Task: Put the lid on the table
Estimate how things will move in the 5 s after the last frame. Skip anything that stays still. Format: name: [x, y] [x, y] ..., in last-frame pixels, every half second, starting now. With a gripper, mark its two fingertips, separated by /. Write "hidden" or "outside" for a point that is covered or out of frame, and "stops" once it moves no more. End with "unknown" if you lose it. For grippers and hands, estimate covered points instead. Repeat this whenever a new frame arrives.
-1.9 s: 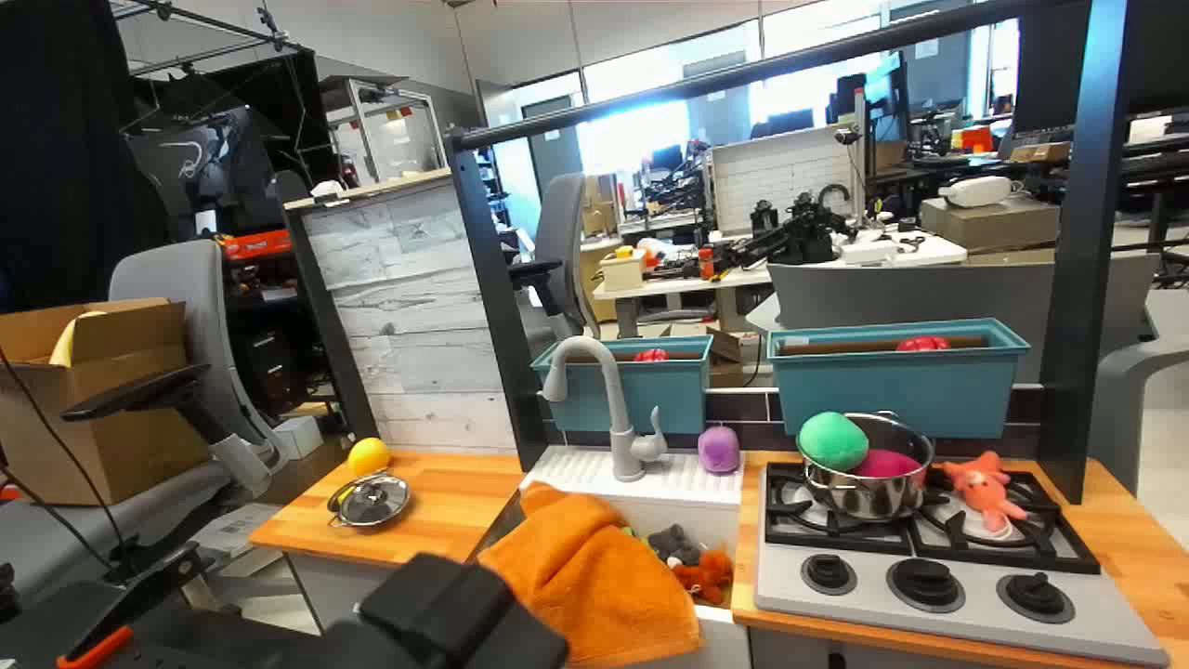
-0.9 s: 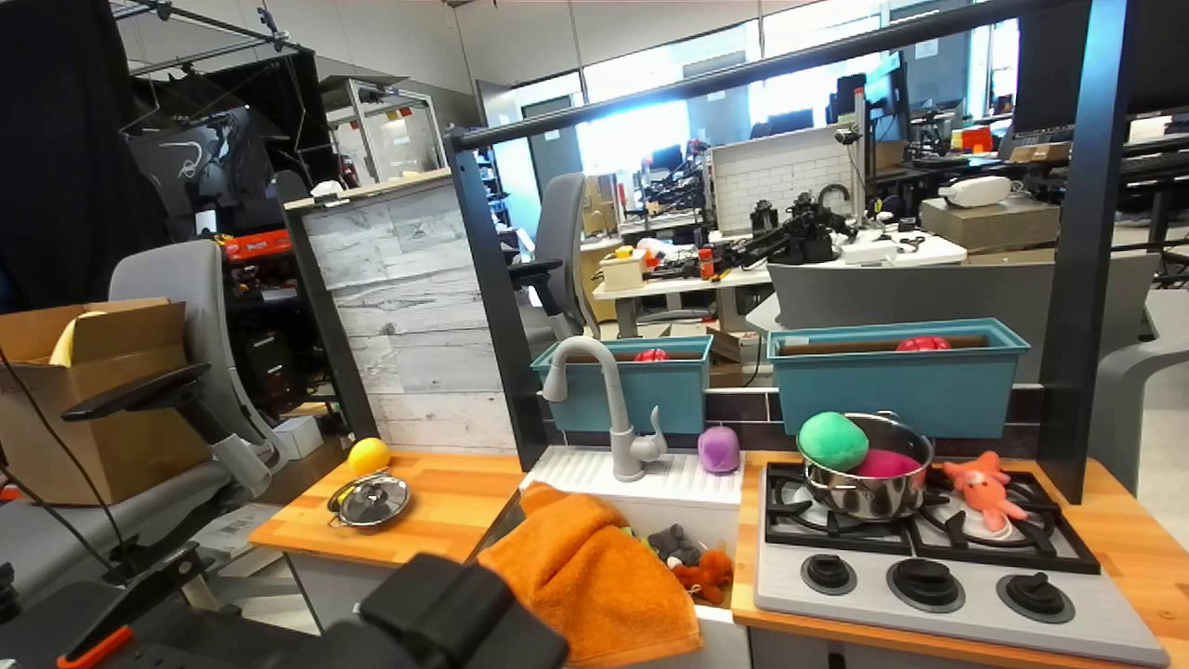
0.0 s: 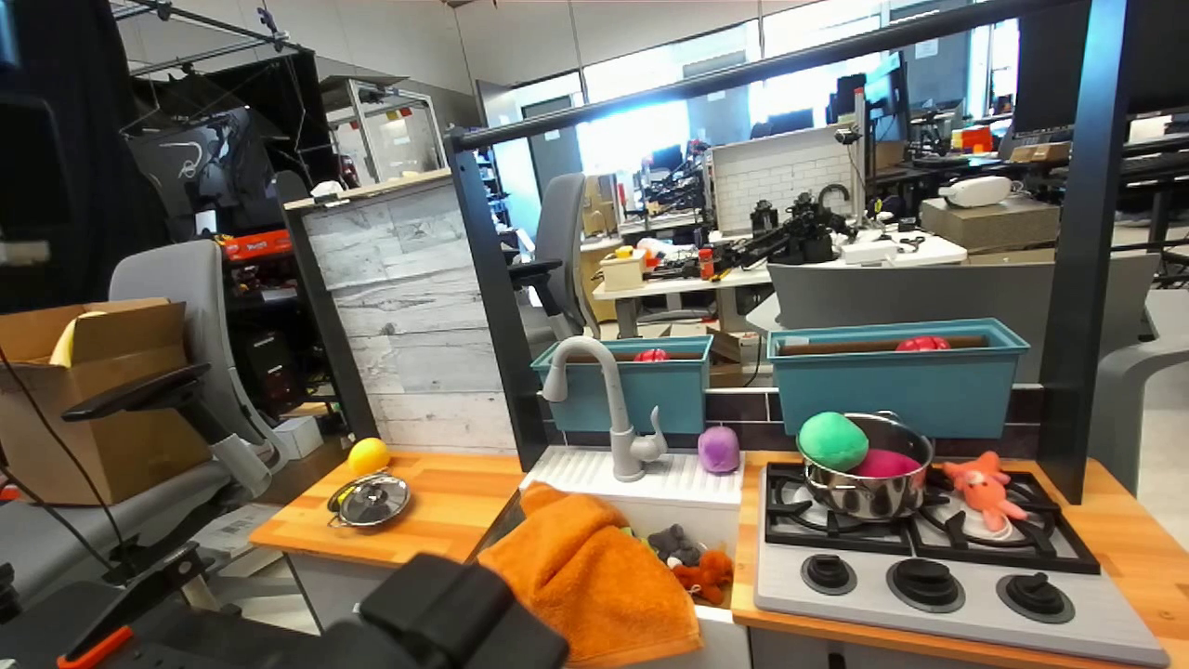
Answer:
gripper: [13, 308]/outside [195, 393]/[114, 369] [310, 420]/[258, 400] [374, 463]/[337, 439] [379, 494]/[344, 468] [387, 495]/[355, 468] [388, 489]/[359, 462] [388, 495]/[361, 468] [388, 501]/[364, 473] [385, 499]/[372, 483] [386, 489]/[382, 485]

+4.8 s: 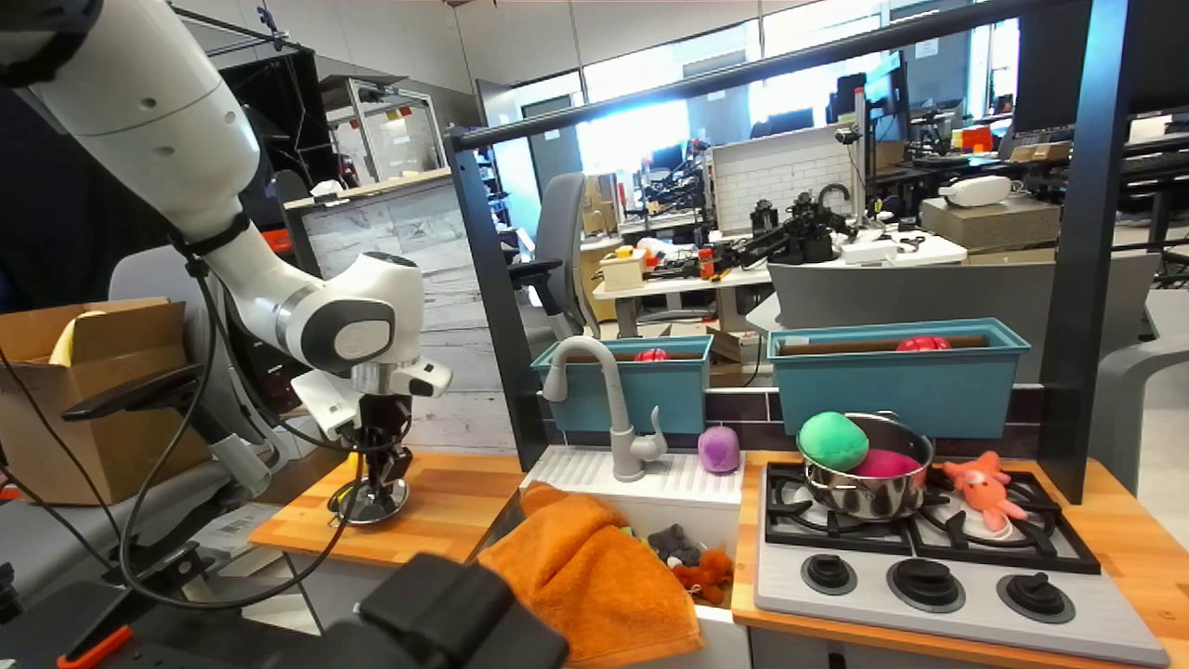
small silver lid: [373, 500] [373, 500] [373, 500] [374, 500] [376, 500] [384, 497] [390, 491] stops
gripper: [386, 495]/[376, 484] [392, 486]/[392, 486] [421, 483]/[418, 478] [412, 499]/[394, 477] [385, 512]/[358, 487] [380, 507]/[368, 498] [383, 488]/[383, 488] [417, 469]/[416, 468] [424, 478]/[408, 465] [412, 493]/[385, 470] [405, 492]/[389, 479]

